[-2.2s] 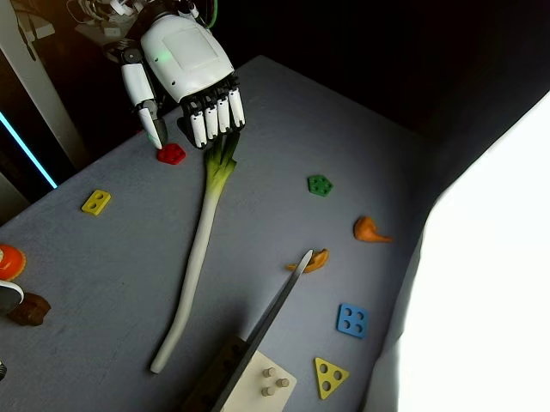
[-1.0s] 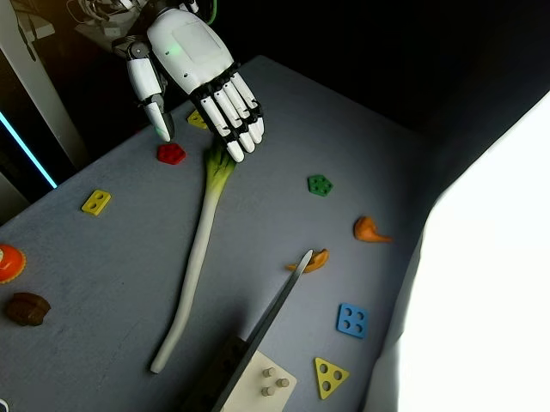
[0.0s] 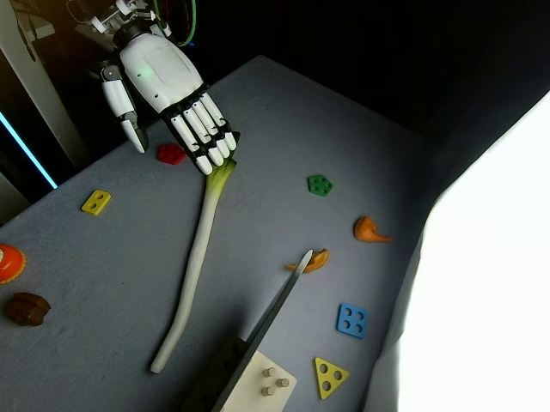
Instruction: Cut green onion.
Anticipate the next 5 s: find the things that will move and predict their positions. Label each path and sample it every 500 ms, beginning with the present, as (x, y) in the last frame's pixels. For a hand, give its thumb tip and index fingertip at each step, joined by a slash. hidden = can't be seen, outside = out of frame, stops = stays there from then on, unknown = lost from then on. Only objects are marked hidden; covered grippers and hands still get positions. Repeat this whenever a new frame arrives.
large kitchen knife: (242, 364) (242, 364) (242, 364) (242, 364) (242, 364) (242, 364) (231, 362) (231, 362) (234, 358) (228, 350) (205, 342)
right robot hand: (143, 152)/(208, 173) (148, 160)/(208, 182) (148, 163)/(208, 186) (147, 164)/(208, 186) (148, 164)/(206, 187) (148, 165)/(205, 188) (146, 165)/(205, 189) (145, 167)/(206, 189) (145, 169)/(205, 191) (147, 171)/(204, 193) (152, 172)/(208, 192)

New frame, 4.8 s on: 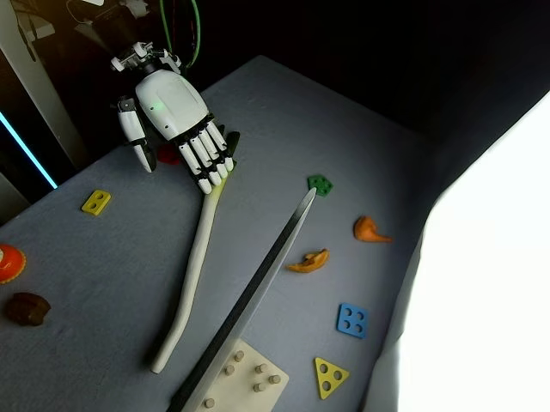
large kitchen knife: (222, 345) (179, 336) (160, 306) (158, 275) (158, 258) (173, 268) (176, 266) (168, 267) (156, 276) (145, 288) (138, 299)
left robot hand: outside outside (22, 391)/(69, 410) (52, 345)/(117, 391) (76, 312)/(128, 343) (102, 319)/(152, 351) (109, 315)/(157, 351) (97, 313)/(149, 342) (83, 322)/(135, 355) (66, 336)/(118, 371) (46, 352)/(102, 390)
right robot hand: (151, 172)/(208, 193) (152, 173)/(208, 191) (143, 174)/(204, 191) (143, 173)/(205, 190) (142, 174)/(204, 190) (139, 175)/(204, 190) stops

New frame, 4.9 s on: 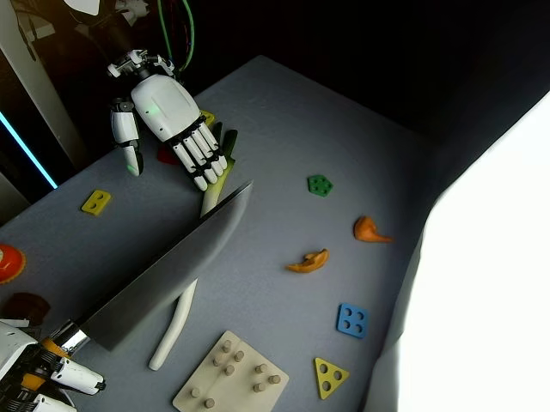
large kitchen knife: (137, 300) (143, 293) (119, 261) (118, 252) (106, 255) (105, 256) (105, 261) (121, 323) (156, 343) (185, 347) (206, 350)
left robot hand: (50, 350)/(103, 386) (30, 360)/(98, 406) (4, 335)/(76, 380) (11, 322)/(89, 374) (5, 320)/(87, 376) (3, 321)/(84, 374) (0, 331)/(79, 384) (7, 408)/(86, 410) outside outside outside
right robot hand: (137, 176)/(204, 190) (137, 176)/(204, 190) (143, 174)/(205, 189) (143, 171)/(213, 190) (144, 169)/(218, 192) stops

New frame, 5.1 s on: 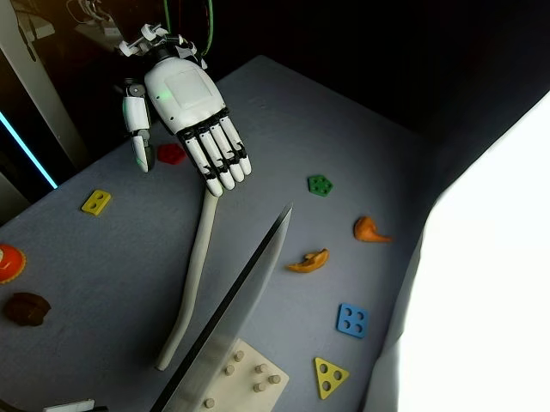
large kitchen knife: (210, 350) (220, 355) (217, 357) (216, 358) (220, 360) (225, 361) (224, 361) (223, 362) (235, 362) stops

